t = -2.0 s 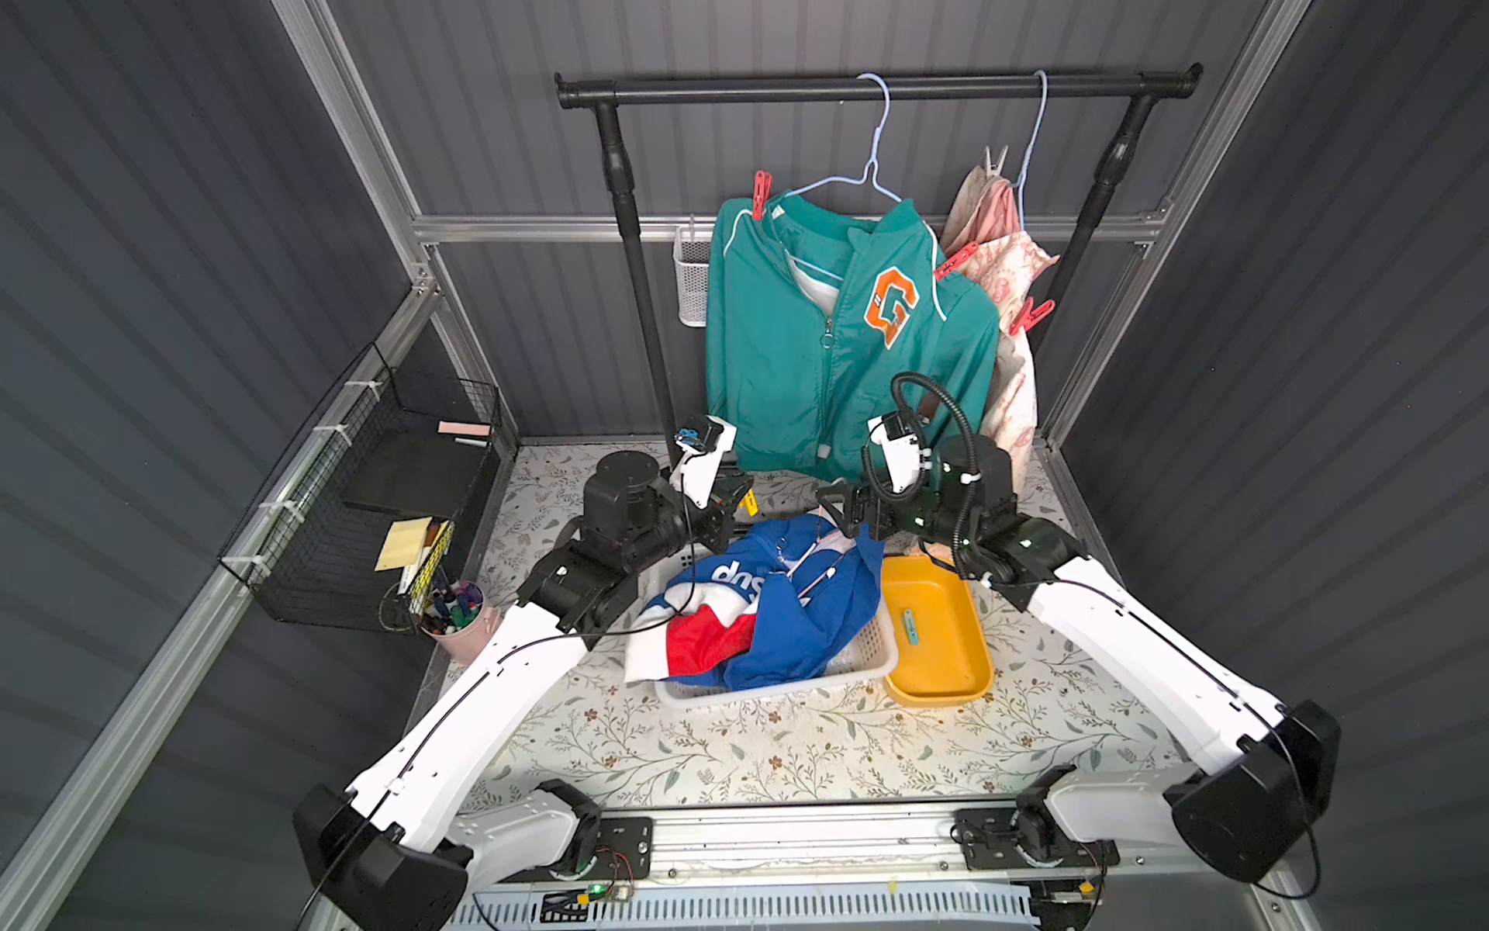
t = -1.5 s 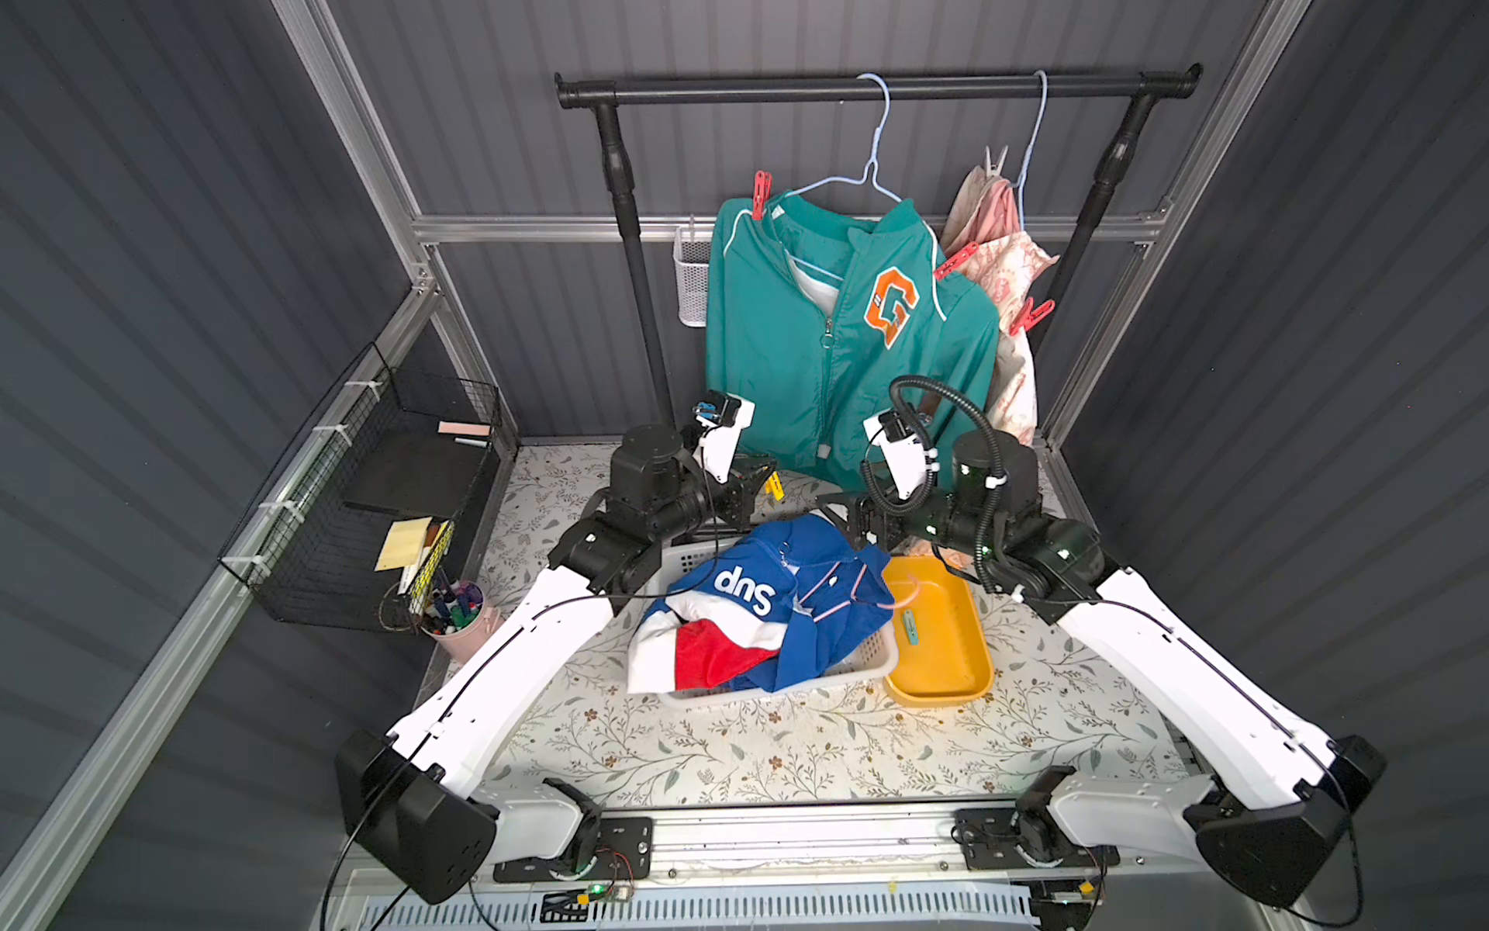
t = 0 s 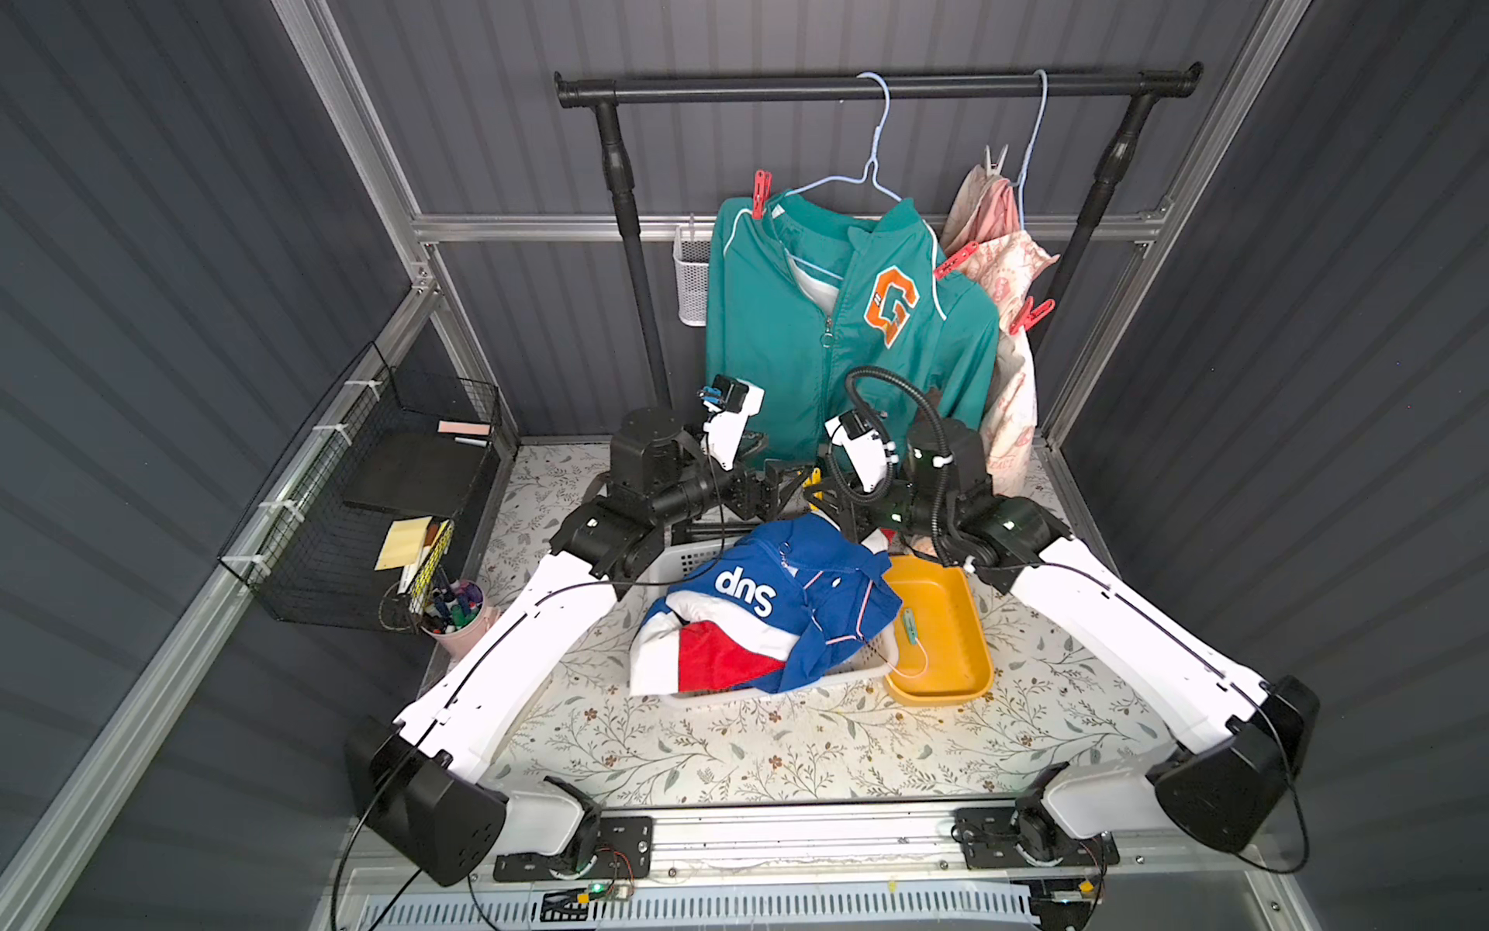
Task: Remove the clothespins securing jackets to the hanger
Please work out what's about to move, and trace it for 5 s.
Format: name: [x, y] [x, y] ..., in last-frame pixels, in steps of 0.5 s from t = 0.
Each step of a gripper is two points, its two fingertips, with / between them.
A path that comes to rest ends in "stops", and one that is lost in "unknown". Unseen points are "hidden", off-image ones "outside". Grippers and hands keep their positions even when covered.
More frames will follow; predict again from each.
yellow clothespin: [814, 482] [928, 547] [945, 608] [933, 616] [924, 640] stops
pink hanger: [852, 589] [852, 591] [852, 591] [852, 591] [849, 587] [837, 567] [824, 547] [815, 534] [814, 533] [814, 535] [827, 529]
robot's left gripper: [767, 437]/[809, 465] [819, 524]/[855, 568] [840, 591]/[864, 633] [836, 610]/[854, 644] [838, 621]/[845, 635] [848, 618]/[849, 620] [813, 557]/[814, 559] [813, 551]/[814, 552] [814, 553]/[816, 555] [811, 548]/[818, 556] [777, 496]/[815, 537]
robot's right gripper: [807, 492]/[813, 488] [927, 554]/[935, 554] [948, 607]/[956, 611] [933, 606]/[964, 627] [928, 596]/[970, 624] [921, 575]/[966, 597] [896, 561]/[936, 567] [832, 562]/[856, 548] [809, 534]/[826, 523] [810, 525]/[813, 522] [824, 506]/[827, 504]

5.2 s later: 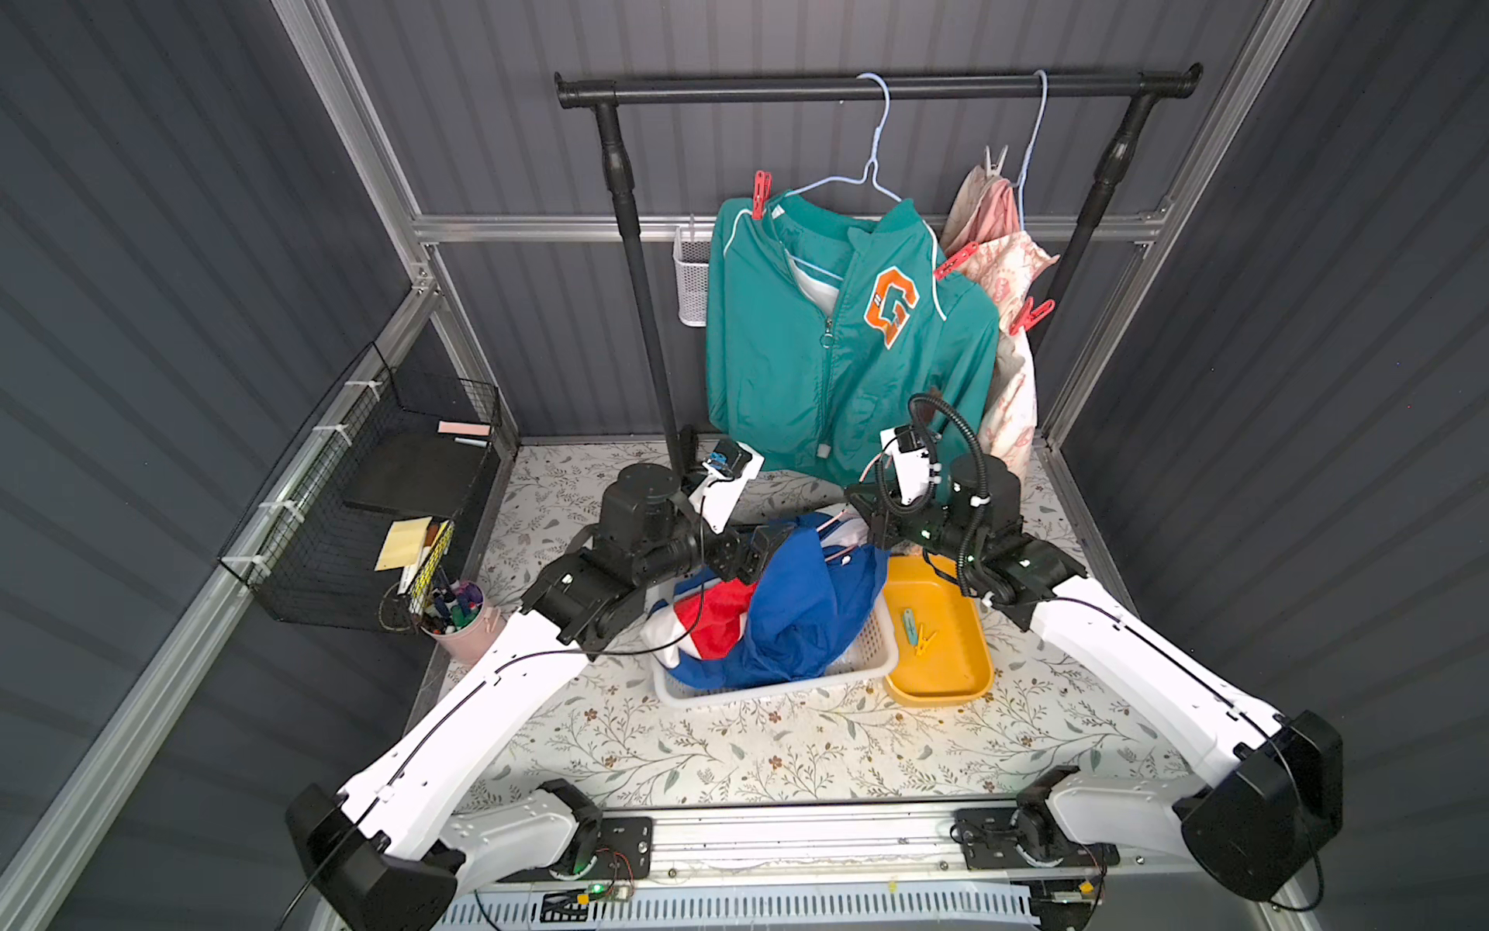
blue, red and white jacket: [779, 607] [784, 591] [784, 591] [784, 590] [778, 587] [768, 584] stops
pink hanger: [833, 526] [833, 498] [835, 496] [834, 492] [830, 490] [826, 489] [829, 492] stops
robot's left gripper: [742, 487]/[789, 526] [706, 525]/[750, 550] [707, 544]/[739, 560] [714, 551]/[725, 556] [704, 554]/[705, 554] [669, 561]/[671, 561] [642, 566]/[644, 565] [631, 569]/[632, 568] stops
robot's right gripper: [846, 490]/[849, 488] [855, 454]/[857, 453] [860, 454]/[862, 453] [859, 450]/[861, 450] [854, 442]/[857, 441] [863, 442]/[865, 442] [868, 446]/[871, 446] [875, 450]/[877, 450] [881, 456]/[883, 455] [889, 461]/[892, 461] [893, 463]/[895, 462]

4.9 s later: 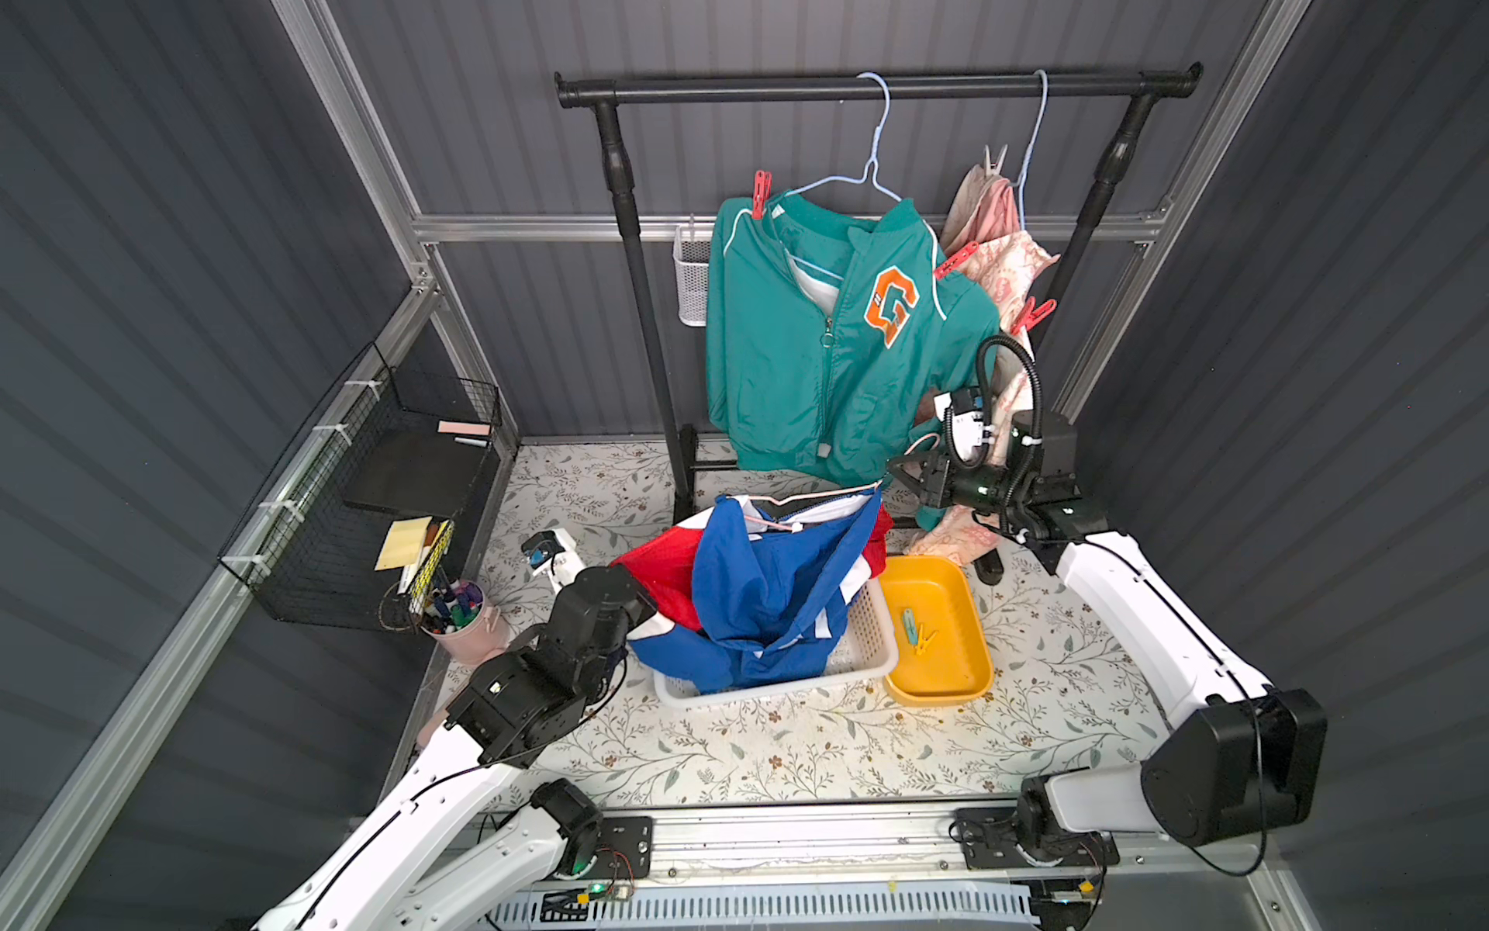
robot's left gripper: [620, 570]/[621, 570] [610, 541]/[647, 534] [668, 490]/[725, 509] [699, 504]/[738, 521] [698, 508]/[722, 518] [708, 512]/[711, 513] [704, 494]/[705, 494] [701, 505]/[702, 505] [684, 517]/[741, 540] [707, 482]/[751, 520] [739, 516]/[757, 536]

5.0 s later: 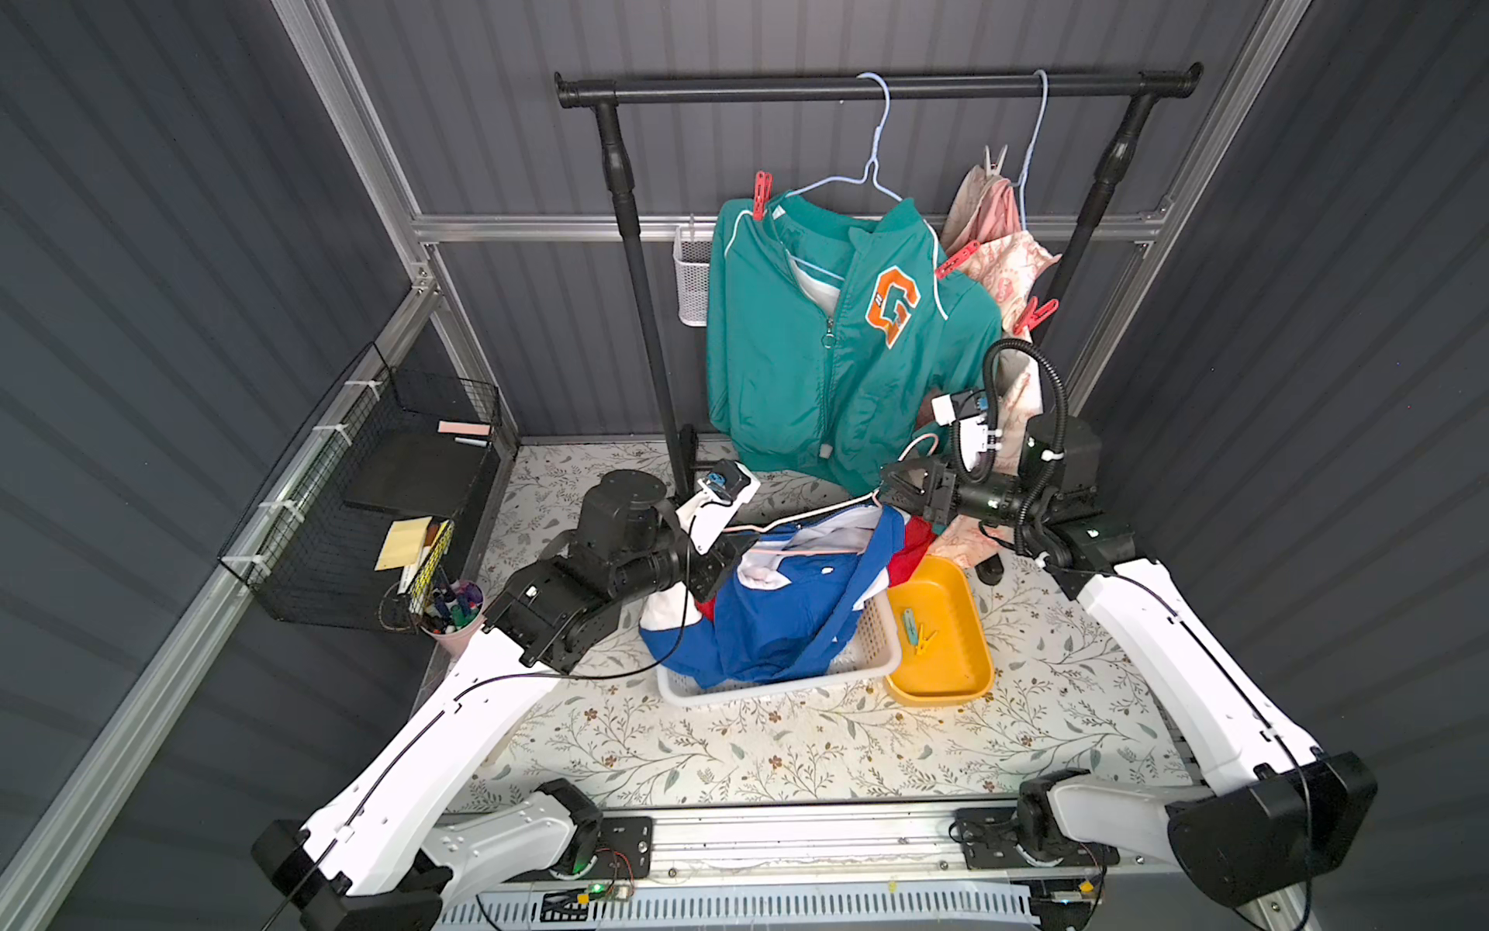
pink hanger: [821, 510] [821, 508] [806, 507] [738, 440] [656, 308] [675, 220] [656, 196] [654, 223] [663, 237] [670, 248] [676, 245]
robot's left gripper: [739, 516]/[757, 536] [757, 534]/[759, 536] [729, 549]/[731, 551] [662, 508]/[665, 510] [573, 413]/[577, 414] [637, 283]/[641, 283] [625, 277]/[629, 276] [627, 300]/[631, 300] [596, 341]/[686, 353] [666, 500]/[729, 525] [713, 570]/[727, 576]
robot's right gripper: [881, 471]/[883, 470] [877, 472]/[883, 468] [882, 450]/[909, 439] [926, 406]/[962, 406] [901, 453]/[939, 462] [895, 464]/[932, 474] [888, 468]/[924, 478] [888, 473]/[925, 484] [893, 494]/[937, 511] [860, 517]/[900, 537] [841, 533]/[843, 534]

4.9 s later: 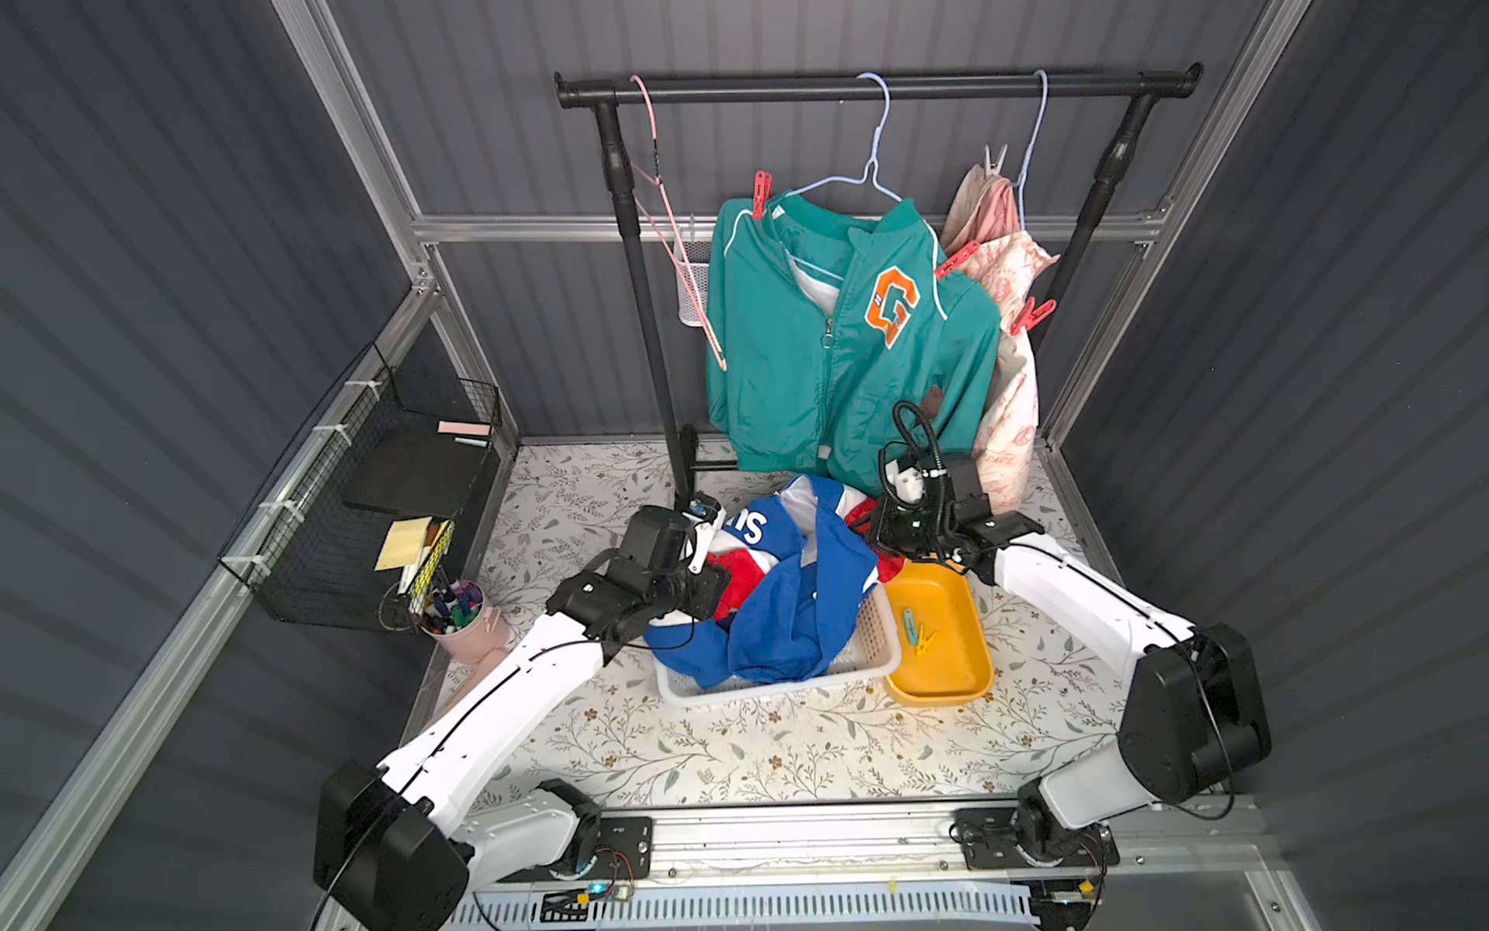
blue, red and white jacket: [775, 584] [761, 600] [759, 604] [763, 605] [768, 607] [768, 633] [772, 626] stops
robot's left gripper: [700, 561]/[730, 574] [736, 574]/[738, 574] [704, 556]/[743, 569] [693, 563]/[728, 575] [723, 599]/[753, 608] [722, 606]/[752, 611] [714, 588]/[757, 595] [724, 520]/[775, 541] stops
robot's right gripper: [849, 529]/[852, 530] [789, 565]/[791, 566] [778, 620]/[788, 621] [781, 561]/[822, 560] [757, 533]/[788, 535] [775, 620]/[796, 622] [786, 572]/[831, 580] [888, 410]/[941, 419] [975, 351]/[1029, 371] [960, 304]/[992, 313] [931, 317]/[947, 319]

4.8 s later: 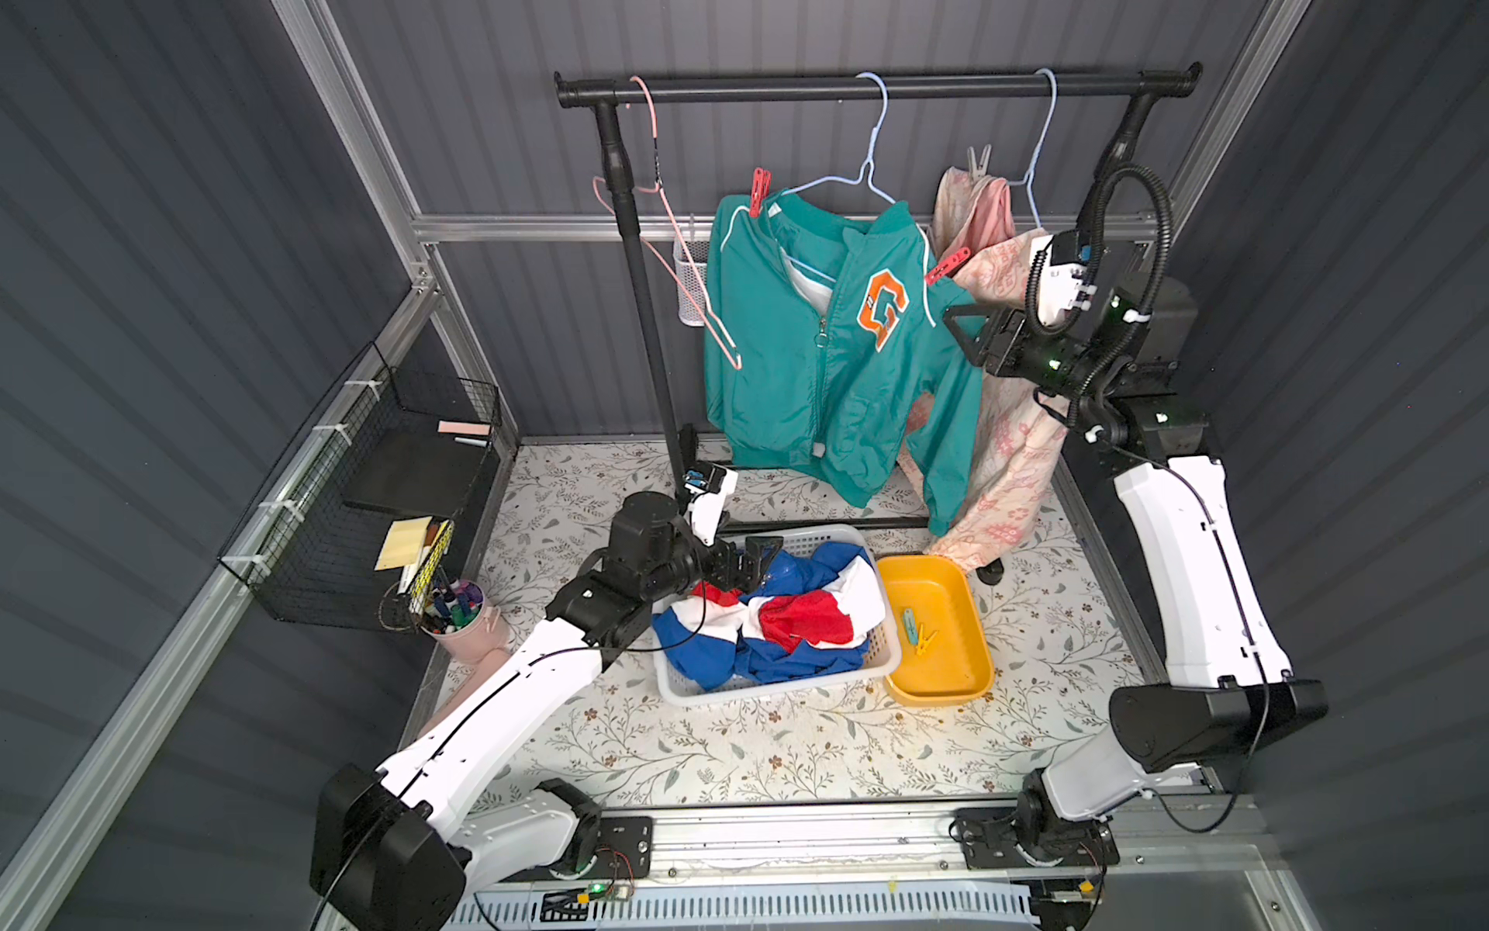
teal jacket: [842, 349] [831, 359] [828, 363] [849, 339] [872, 366] [894, 407] [901, 431] [891, 439] [880, 439] [872, 434] [870, 429]
light blue hanger: [854, 182] [846, 183] [843, 184] [872, 148] [900, 163] [925, 191] [924, 214] [900, 228] [884, 230] [876, 224] [865, 225]
red clothespin: [758, 193] [757, 189] [752, 192] [776, 156] [788, 167] [795, 192] [790, 216] [772, 238] [756, 244] [744, 241] [735, 249]
red clothespin: [947, 268] [929, 273] [930, 271] [960, 244] [1007, 271] [1055, 314] [1064, 336] [1040, 340] [1025, 337] [1020, 332] [1008, 327]
robot's left gripper: [730, 514]/[780, 539] [731, 515]/[780, 540] [730, 513]/[780, 539] [720, 479]/[772, 517] [709, 462]/[766, 496] [701, 436]/[761, 461] [675, 389]/[733, 424] [707, 405]/[738, 462] [696, 401]/[725, 454] [709, 409]/[730, 465] [773, 439]/[784, 501]
robot's right gripper: [943, 314]/[963, 318] [912, 315]/[923, 314] [914, 315]/[917, 314] [944, 285]/[947, 285] [1005, 287]/[1008, 287] [1051, 362]/[1054, 361] [1039, 387]/[1041, 385] [1014, 385]/[1016, 384] [1011, 386]/[1013, 384] [1005, 383]/[1007, 381] [990, 371]/[992, 370]

